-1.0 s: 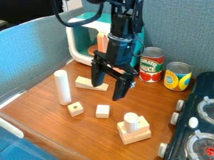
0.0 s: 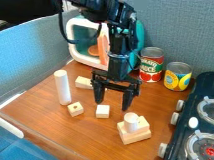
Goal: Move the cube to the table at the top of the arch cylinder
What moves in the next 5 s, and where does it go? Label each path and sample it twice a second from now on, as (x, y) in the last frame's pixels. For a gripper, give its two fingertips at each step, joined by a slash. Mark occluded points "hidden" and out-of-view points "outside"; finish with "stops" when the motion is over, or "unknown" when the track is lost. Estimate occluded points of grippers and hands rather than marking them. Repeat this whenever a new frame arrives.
small plain wooden cube: (103, 111) (103, 111) (103, 111) (103, 111) (108, 109) (114, 107) (120, 101) (126, 94) (130, 106) (132, 113) (128, 112)
black robot gripper: (99, 102)/(125, 110) (98, 101)/(122, 110) (94, 102)/(119, 109) (94, 108)/(119, 112) (99, 108)/(121, 112) (105, 106)/(124, 111) (111, 100)/(127, 107) (117, 92)/(132, 101) (122, 102)/(136, 112) (123, 109)/(136, 121) (120, 108)/(133, 119)

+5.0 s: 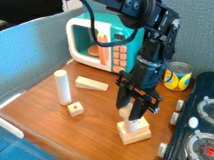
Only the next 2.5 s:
small plain wooden cube: (128, 112) (126, 112) (127, 112) (130, 113) (131, 114) (132, 115)
black robot gripper: (120, 108)/(133, 119) (117, 108)/(130, 119) (118, 108)/(131, 119) (121, 109)/(135, 121) (119, 108)/(140, 125) (112, 96)/(134, 112)

